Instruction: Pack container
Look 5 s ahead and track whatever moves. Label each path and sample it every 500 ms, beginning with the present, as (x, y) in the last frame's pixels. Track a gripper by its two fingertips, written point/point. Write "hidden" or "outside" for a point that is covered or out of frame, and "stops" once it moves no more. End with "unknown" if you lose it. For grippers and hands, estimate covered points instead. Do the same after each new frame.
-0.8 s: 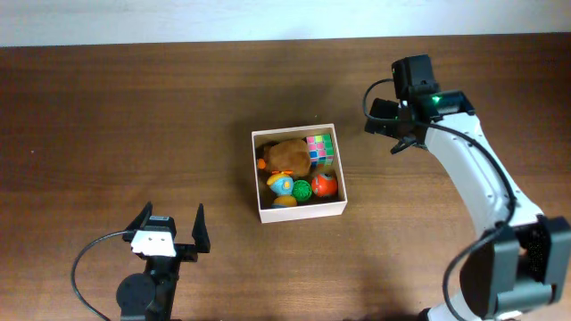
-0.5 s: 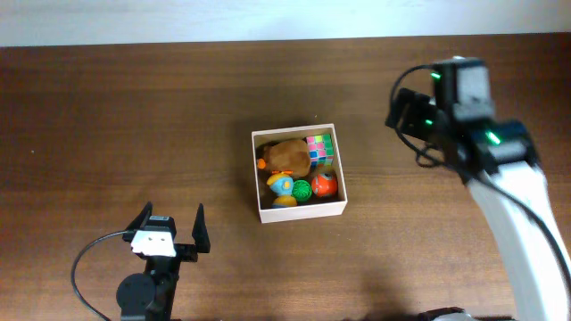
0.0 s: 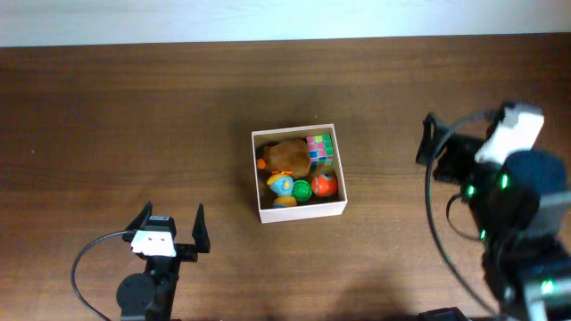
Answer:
robot's right gripper: (428, 117)/(481, 127) (417, 172)/(463, 176) (403, 190)/(445, 190) (405, 194)/(447, 197) (403, 195)/(445, 198) (390, 202)/(436, 194) (390, 203)/(437, 193) stops

